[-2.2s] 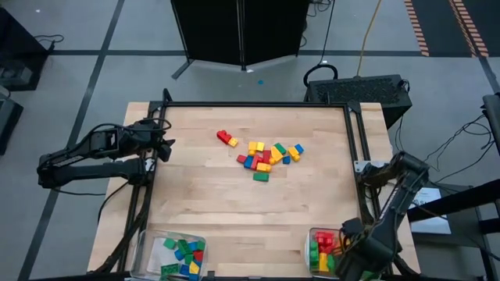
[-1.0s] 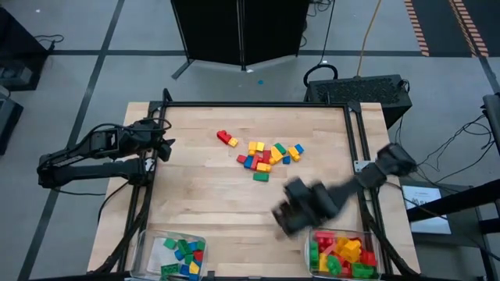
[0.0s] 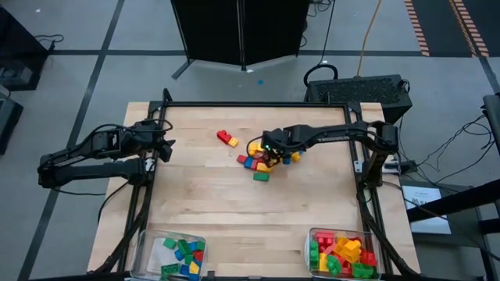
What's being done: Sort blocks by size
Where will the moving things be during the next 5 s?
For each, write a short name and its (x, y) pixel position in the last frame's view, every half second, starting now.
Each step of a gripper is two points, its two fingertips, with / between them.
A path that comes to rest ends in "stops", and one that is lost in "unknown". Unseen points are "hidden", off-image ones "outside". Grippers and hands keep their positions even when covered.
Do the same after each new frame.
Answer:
large yellow curved block: (275, 155) (273, 157) (273, 157) (275, 156) (274, 158) (277, 167) hidden hidden hidden hidden (325, 251)
robot's right gripper: (274, 157)/(283, 151) (266, 161)/(277, 155) (268, 159)/(278, 153) (269, 156)/(280, 149) (271, 163)/(280, 157) (274, 167)/(280, 164) (278, 179)/(283, 173) (304, 227)/(311, 221) (330, 248)/(338, 243) (313, 248)/(329, 233) (261, 168)/(272, 153)

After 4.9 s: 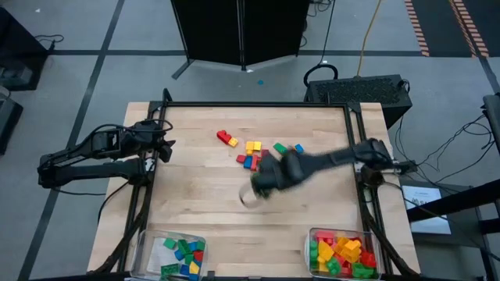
long yellow block: hidden hidden (265, 167) (271, 167) hidden hidden hidden hidden (348, 266) stops
robot's right gripper: (266, 179)/(279, 165) (262, 164)/(268, 149) (260, 169)/(264, 156) (268, 168)/(270, 163) (281, 184)/(285, 179) (313, 230)/(318, 226) (342, 247)/(351, 243) (295, 238)/(307, 229) (263, 185)/(267, 170) (262, 179)/(260, 165) (264, 183)/(263, 172)

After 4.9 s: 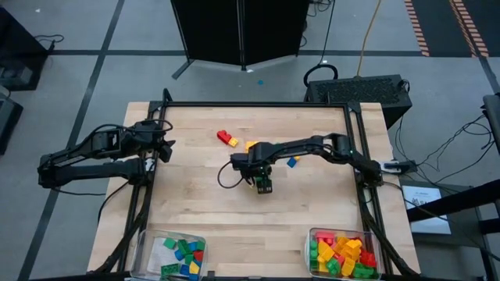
long green block: (262, 180) (233, 197) (204, 214) (186, 232) (185, 244) (188, 247) (192, 249) (197, 251) stops
robot's right gripper: (264, 184)/(263, 171) (263, 180)/(263, 175) (205, 197)/(206, 191) (180, 237)/(179, 231) (185, 254)/(184, 249) (182, 248)/(182, 234) (223, 169)/(227, 156) (228, 142)/(234, 131) (230, 145)/(235, 136) (233, 145)/(236, 141) (221, 153)/(224, 148)

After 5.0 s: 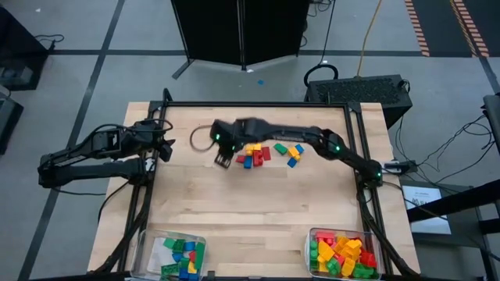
small yellow block: hidden (190, 227) (189, 240) (187, 250) (183, 252) stops
robot's right gripper: (221, 153)/(224, 148) (191, 222)/(191, 215) (187, 253)/(186, 246) (187, 256)/(186, 240) (216, 192)/(217, 179) (230, 160)/(233, 150) (238, 163)/(241, 153) (238, 162)/(241, 153) (234, 160)/(236, 151) (235, 163)/(236, 154) (239, 164)/(239, 159)

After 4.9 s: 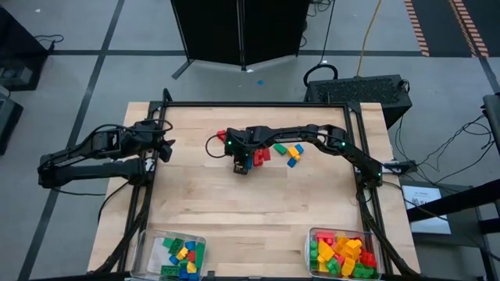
small red block: hidden hidden (191, 190) (187, 210) (183, 231) (180, 243) stops
robot's right gripper: (238, 164)/(239, 159) (229, 161)/(230, 156) (184, 191)/(184, 184) (182, 248)/(180, 240) (184, 253)/(182, 245) (182, 239)/(180, 225) (225, 158)/(228, 148) (247, 163)/(246, 154) (250, 165)/(243, 158) (250, 167)/(242, 162) (252, 170)/(244, 165)

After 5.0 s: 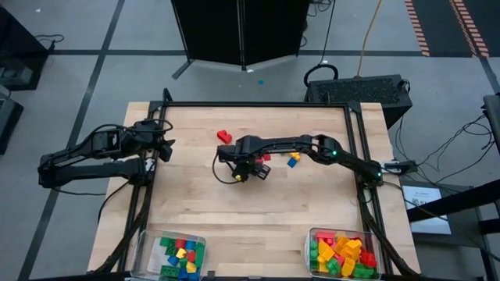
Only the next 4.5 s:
long blue block: hidden hidden hidden (252, 155) hidden hidden hidden hidden (187, 224) (185, 239)
red notched block: (258, 158) hidden (260, 152) (260, 152) (263, 150) (266, 149) stops
red rectangular block: (266, 153) (266, 153) (268, 152) (269, 152) (271, 151) (274, 151) stops
robot's right gripper: (252, 170)/(244, 165) (253, 159)/(246, 154) (248, 163)/(247, 156) (244, 158)/(248, 152) (252, 152)/(256, 147) (252, 159)/(261, 150) (251, 156)/(257, 151) (244, 164)/(248, 160) (194, 207)/(196, 201) (183, 248)/(181, 241)

